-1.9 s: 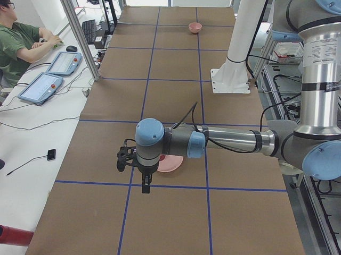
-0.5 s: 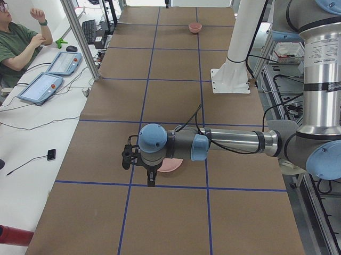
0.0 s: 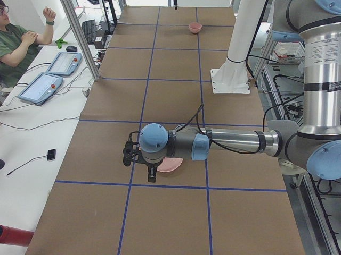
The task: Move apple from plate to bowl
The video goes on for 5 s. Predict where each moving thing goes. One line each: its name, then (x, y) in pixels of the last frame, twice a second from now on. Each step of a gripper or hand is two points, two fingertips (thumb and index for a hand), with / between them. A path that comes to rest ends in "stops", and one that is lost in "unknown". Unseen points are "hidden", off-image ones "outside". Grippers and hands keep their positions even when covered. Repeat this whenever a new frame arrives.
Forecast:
small pink bowl: (195, 28) (195, 28) (195, 28) (195, 28) (195, 28) (194, 27) (191, 27) (185, 27) (163, 30) (156, 44) (153, 60)
hand on the right: (45, 11)/(45, 7) (38, 10)/(36, 6) (30, 8)/(27, 4) (24, 8)/(20, 4) (20, 10)/(15, 7) (17, 12)/(12, 9) (18, 13)/(12, 11) (18, 14)/(13, 12) (16, 14)/(11, 11) (16, 13)/(11, 9) (16, 12)/(12, 8)
robot's left gripper: (152, 176)/(154, 156) (152, 177)/(154, 156) (152, 176)/(154, 156) (151, 175)/(153, 155) (150, 172)/(153, 152) (150, 171)/(153, 151) (150, 171)/(153, 151) (150, 172)/(153, 152) (149, 171)/(152, 151) (147, 171)/(150, 151) (143, 178)/(146, 158)
robot's right gripper: (175, 11)/(176, 8) (186, 13)/(185, 11) (189, 19)/(188, 17) (191, 24)/(189, 22) (191, 27)/(188, 25) (192, 27)/(191, 26) (193, 27)/(193, 27) (185, 27)/(185, 27) (164, 28)/(164, 28) (151, 39)/(151, 39) (151, 58)/(151, 57)

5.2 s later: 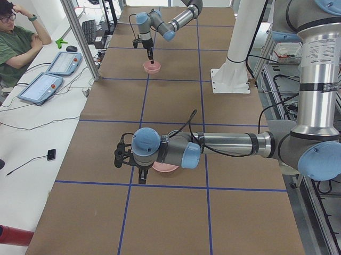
small pink bowl: (152, 67) (153, 70) (155, 74) stops
red apple: hidden hidden (159, 154) (159, 154) (159, 154) (159, 154) (159, 154) (159, 154) (159, 154) (158, 151) (156, 141)
hand on the right: (16, 11)/(12, 7) (16, 10)/(12, 5) (17, 9)/(13, 4) (24, 8)/(20, 2) (33, 7)/(30, 0) (25, 8)/(22, 2) (17, 9)/(13, 4) stops
robot's left gripper: (143, 178)/(145, 158) (140, 176)/(143, 156) (138, 172)/(140, 152) (139, 157)/(139, 140) (146, 156)/(146, 141) (152, 158)/(153, 143) (154, 159)/(155, 145) (157, 161)/(158, 147) (159, 161)/(160, 147) (159, 160)/(160, 148) (157, 153)/(158, 141)
robot's right gripper: (152, 64)/(152, 63) (155, 71)/(155, 71) (154, 72)/(154, 69) (146, 59)/(147, 54) (145, 49)/(146, 45) (146, 46)/(148, 42) stops

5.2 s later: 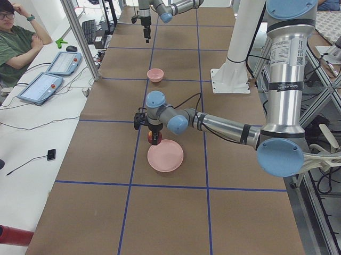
red apple: (155, 138) (150, 98) (150, 76) (151, 70) (153, 70) (154, 70) (155, 72) (155, 74) hidden hidden hidden
hand on the right: (15, 10)/(11, 5) (15, 11)/(11, 6) (15, 11)/(11, 7) (18, 10)/(14, 5) (24, 8)/(20, 3) (25, 7)/(21, 3) (18, 9)/(12, 6) (10, 11)/(4, 8) (13, 9)/(6, 6) (17, 6)/(10, 3) (16, 7)/(10, 3)
robot's left gripper: (155, 144)/(156, 133) (149, 104)/(149, 94) (152, 79)/(150, 70) (151, 74)/(149, 66) (153, 74)/(151, 66) (158, 76)/(156, 68) (158, 77)/(156, 69) (157, 77)/(154, 68) (154, 76)/(152, 67) (144, 92)/(145, 81) (126, 114)/(130, 103)
robot's right gripper: (148, 44)/(149, 40) (147, 36)/(148, 33) (148, 31)/(149, 26) (151, 24)/(150, 18) (151, 21)/(150, 16) (153, 21)/(152, 15) (153, 20)/(153, 15) (153, 20)/(153, 15) (153, 19)/(152, 13) (154, 15)/(154, 10) (157, 11)/(157, 6)

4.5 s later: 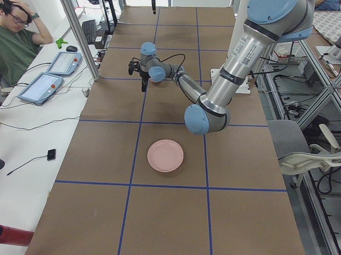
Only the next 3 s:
hand on the right: (17, 6)/(10, 3) (16, 7)/(10, 3) (15, 9)/(11, 5) (14, 15)/(9, 12) (14, 18)/(9, 15) (14, 19)/(9, 16) (14, 21)/(9, 17)
robot's left gripper: (144, 92)/(145, 82) (126, 115)/(130, 104) (121, 155)/(128, 141) (126, 181)/(130, 165) (133, 182)/(135, 163) (138, 182)/(139, 163) (139, 188)/(139, 169)
robot's right gripper: (155, 15)/(154, 10) (157, 11)/(157, 6) (160, 4)/outside (166, 1)/outside (168, 2)/outside stops

